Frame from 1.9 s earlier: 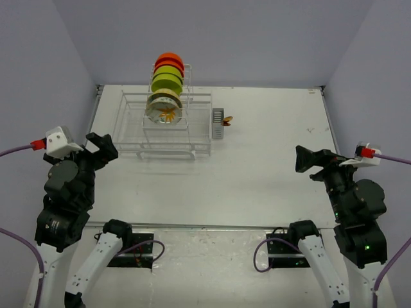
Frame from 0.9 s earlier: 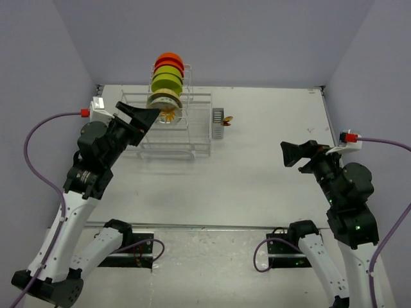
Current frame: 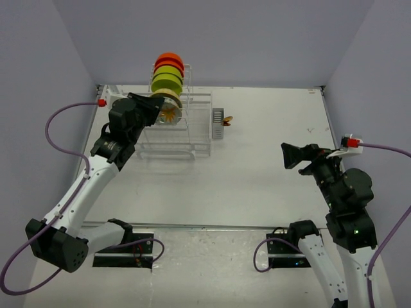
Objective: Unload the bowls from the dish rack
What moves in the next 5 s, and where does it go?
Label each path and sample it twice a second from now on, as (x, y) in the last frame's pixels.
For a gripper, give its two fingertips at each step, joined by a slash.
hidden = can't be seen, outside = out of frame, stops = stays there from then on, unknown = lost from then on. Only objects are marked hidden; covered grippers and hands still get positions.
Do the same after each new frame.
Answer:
white bowl with orange flower: (164, 110) (163, 110) (164, 106) (164, 104) (165, 103) (166, 109) (183, 118) (223, 137) (237, 161) (245, 163) hidden
robot's left gripper: (161, 102)/(163, 98) (166, 100)/(166, 99) (167, 99)/(167, 99) (169, 103)/(169, 103) (169, 102)/(169, 102) (170, 109)/(171, 109) (180, 117)/(180, 117) (226, 140)/(226, 140) (240, 162)/(240, 162) (252, 170)/(252, 170) (254, 169)/(254, 169)
robot's right gripper: (284, 143)/(306, 144) (284, 143)/(306, 145) (285, 143)/(307, 145) (286, 143)/(309, 145) (286, 143)/(309, 145) (286, 143)/(309, 145) (287, 140)/(310, 143) (275, 132)/(298, 135) (268, 143)/(290, 147) (258, 150)/(277, 154) (258, 159)/(261, 160)

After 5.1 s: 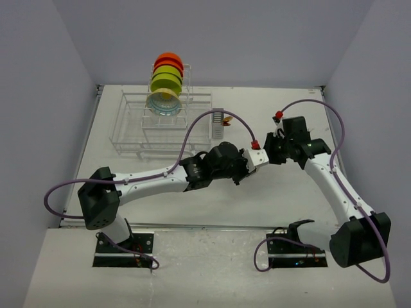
white bowl with orange flower: hidden (247, 158) (255, 138) (257, 125) (260, 121) stops
yellow bowl with blue pattern: (164, 102) (164, 102) (164, 102) (164, 102) (164, 102) (164, 102) (164, 102) (161, 98) (177, 99) (225, 112) (246, 151)
robot's left gripper: (255, 170)/(255, 170) (250, 163)/(252, 167) (227, 139)/(246, 157) (161, 98)/(188, 92) (168, 113)/(184, 94) (160, 100)/(168, 85) (157, 94)/(159, 88) (165, 90)/(165, 90) (167, 91)/(167, 91) (217, 103)/(217, 103) (249, 163)/(249, 163)
robot's right gripper: (258, 160)/(260, 160) (255, 153)/(255, 154) (267, 138)/(267, 138) (266, 115)/(282, 127) (282, 118)/(298, 133) (284, 135)/(298, 146) (296, 141)/(311, 149) (298, 144)/(314, 152) (300, 144)/(317, 151) (294, 135)/(314, 142) (275, 132)/(297, 139)

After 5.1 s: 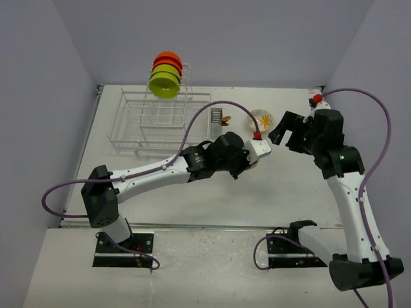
yellow bowl with blue pattern: (247, 158) (253, 154) (253, 152) (266, 122) (264, 112) (260, 117) stops
robot's left gripper: (250, 166)/(250, 166) (252, 167)/(252, 167) (252, 160)/(254, 165) (207, 132)/(232, 142) (162, 139)/(190, 136) (150, 139)/(178, 135) (142, 99)/(166, 87) (155, 81)/(166, 66) (159, 80)/(164, 68) (167, 75)/(167, 75) (167, 73)/(167, 73)
robot's right gripper: (270, 135)/(292, 141) (258, 154)/(267, 155) (259, 150)/(259, 150) (280, 124)/(281, 124) (275, 115)/(276, 116) (272, 109)/(279, 115) (278, 103)/(295, 114) (263, 146)/(276, 149) stops

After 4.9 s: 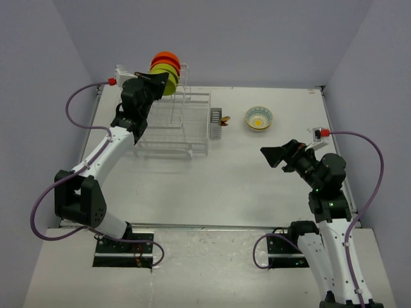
green bowl: (162, 82) (188, 74) (241, 135) (255, 157) (254, 158) (257, 144) (255, 141) stops
robot's left gripper: (167, 74)/(167, 74) (181, 73)/(181, 73) (266, 159)/(266, 159) (253, 179)/(253, 179) (250, 180)/(250, 180) (247, 148)/(251, 173) (175, 98)/(204, 103) (152, 73)/(174, 62) (161, 76)/(171, 62) (167, 71)/(168, 69) (169, 70)/(170, 69)
robot's right gripper: (262, 148)/(277, 150) (265, 144)/(280, 147) (292, 119)/(313, 127) (262, 145)/(279, 148) (264, 160)/(265, 160) (266, 151)/(266, 151) (266, 148)/(266, 148) (267, 135)/(281, 146) (276, 135)/(292, 145) (275, 140)/(291, 148) (275, 143)/(290, 150)

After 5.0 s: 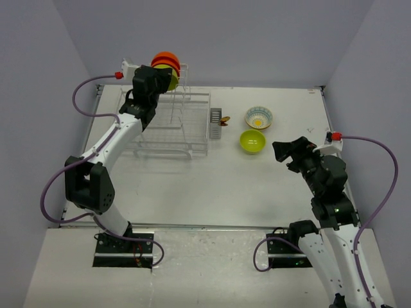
green bowl: (163, 77) (186, 70) (242, 90) (243, 136) (244, 158) (249, 150) (254, 137) (255, 130) (253, 136) stops
robot's left gripper: (170, 70)/(170, 70) (172, 63)/(172, 63) (249, 96)/(250, 96) (241, 176)/(241, 177) (243, 179)/(243, 179) (246, 178)/(246, 179) (223, 137)/(233, 160) (175, 106)/(203, 112) (160, 102)/(187, 99) (145, 76)/(166, 62) (162, 80)/(169, 61)
robot's right gripper: (275, 142)/(290, 150) (276, 141)/(291, 148) (295, 132)/(314, 142) (267, 134)/(287, 139) (252, 159)/(265, 159) (258, 164)/(259, 164) (269, 141)/(270, 141) (264, 136)/(265, 137) (262, 135)/(269, 139) (271, 123)/(286, 131) (269, 135)/(284, 141)

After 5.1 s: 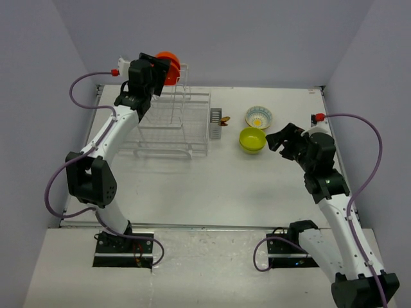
orange bowl: (165, 73) (165, 73) (165, 73) (168, 68) (175, 63) (232, 104) (241, 145) (237, 159) (238, 160) (258, 153) (278, 149)
robot's left gripper: (163, 80)/(169, 62) (168, 65)/(168, 62) (169, 62)/(169, 62) (173, 61)/(173, 61) (179, 56)/(179, 56) (243, 95)/(243, 95) (237, 175)/(237, 175) (234, 179)/(234, 179) (238, 181)/(238, 181) (232, 157)/(238, 181) (169, 116)/(196, 117)
robot's right gripper: (268, 136)/(283, 142) (267, 139)/(282, 144) (267, 139)/(283, 144) (267, 139)/(283, 144) (267, 139)/(283, 144) (283, 129)/(301, 137) (263, 132)/(282, 136) (249, 155)/(267, 155) (245, 166)/(253, 165) (255, 159)/(256, 159) (297, 154)/(298, 155)

